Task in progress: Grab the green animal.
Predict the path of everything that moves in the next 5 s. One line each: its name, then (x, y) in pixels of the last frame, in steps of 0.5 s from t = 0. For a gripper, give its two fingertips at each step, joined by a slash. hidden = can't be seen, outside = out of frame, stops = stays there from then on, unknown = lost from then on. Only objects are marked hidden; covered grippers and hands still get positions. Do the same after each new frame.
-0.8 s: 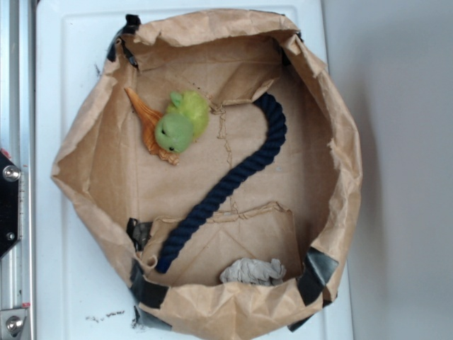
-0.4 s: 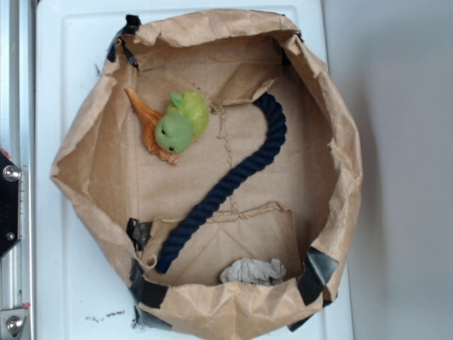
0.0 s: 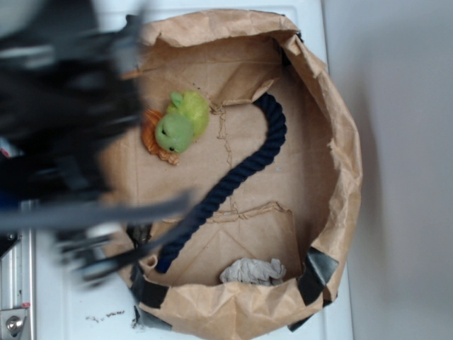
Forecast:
green plush turtle: (182, 121) (182, 121) (182, 121) (182, 121) (199, 134) (203, 138) (208, 142) stops
black robot gripper: (96, 237)/(88, 131) (235, 176)/(232, 81) (269, 164)/(266, 72) (273, 163)/(270, 73) (269, 166)/(277, 78) (233, 169)/(242, 79) (197, 171)/(207, 81) (188, 166)/(197, 81) (196, 164)/(205, 86) (190, 172)/(177, 91) (176, 176)/(132, 96)

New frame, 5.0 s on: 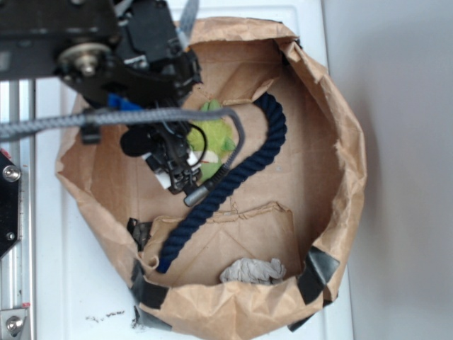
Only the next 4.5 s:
green plush turtle: (210, 143) (210, 143) (210, 143) (210, 143) (210, 143) (208, 140) (209, 135) (206, 138) (203, 141) (200, 144)
black robot gripper: (176, 176)/(132, 96) (201, 166)/(153, 93) (226, 160)/(177, 92) (234, 168)/(186, 100) (239, 176)/(193, 108) (245, 168)/(203, 108) (251, 163)/(211, 108) (246, 165)/(208, 110) (241, 167)/(206, 113) (237, 169)/(204, 115)

